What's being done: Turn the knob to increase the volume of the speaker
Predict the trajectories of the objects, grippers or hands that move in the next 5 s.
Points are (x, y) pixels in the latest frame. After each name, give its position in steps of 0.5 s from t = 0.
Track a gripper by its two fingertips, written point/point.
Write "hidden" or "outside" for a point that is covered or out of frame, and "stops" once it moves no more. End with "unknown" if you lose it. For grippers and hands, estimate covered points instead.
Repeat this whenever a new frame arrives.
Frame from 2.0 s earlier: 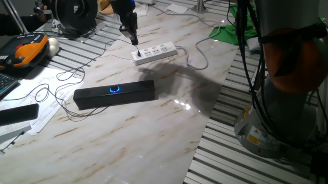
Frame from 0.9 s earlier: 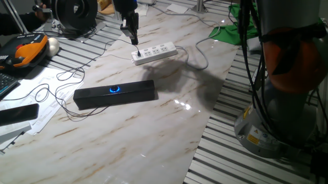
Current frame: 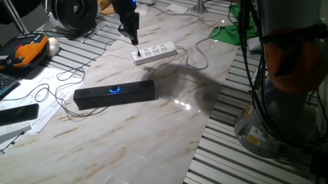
gripper: (136, 43)/(136, 43) (136, 43)/(136, 43) (126, 47)/(130, 43) (116, 60)/(119, 55) (111, 71)/(113, 66) (112, 78)/(113, 73) (113, 83)/(114, 78) (112, 86)/(114, 80) (112, 89)/(115, 81) stops

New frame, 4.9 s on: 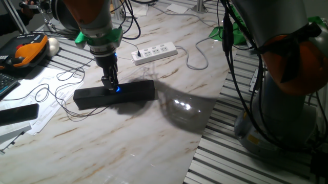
gripper: (113, 91)/(116, 83) (114, 91)/(116, 84) (114, 91)/(116, 83) (114, 90)/(116, 85) (114, 90)/(115, 85) (114, 90)/(115, 86) (113, 90)/(115, 86) (112, 90)/(115, 86) (111, 91)/(115, 87) (110, 92)/(114, 88) (108, 93)/(113, 90)

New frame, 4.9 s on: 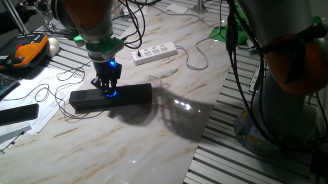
black bar speaker with blue-lit knob: (111, 97) (111, 97) (110, 99) (109, 100) (107, 101) stops
gripper: (109, 93)/(113, 89) (108, 94)/(113, 90) (107, 95)/(112, 92) (106, 98)/(112, 95) (104, 100)/(110, 97) (103, 101)/(110, 98) stops

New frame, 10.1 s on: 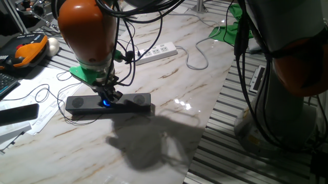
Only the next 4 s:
gripper: (103, 99)/(109, 103) (103, 98)/(109, 102) (99, 91)/(109, 96) (101, 87)/(106, 89) (104, 80)/(104, 80) (105, 74)/(105, 74) (112, 68)/(112, 68) (118, 64)/(118, 64) (123, 66)/(123, 66)

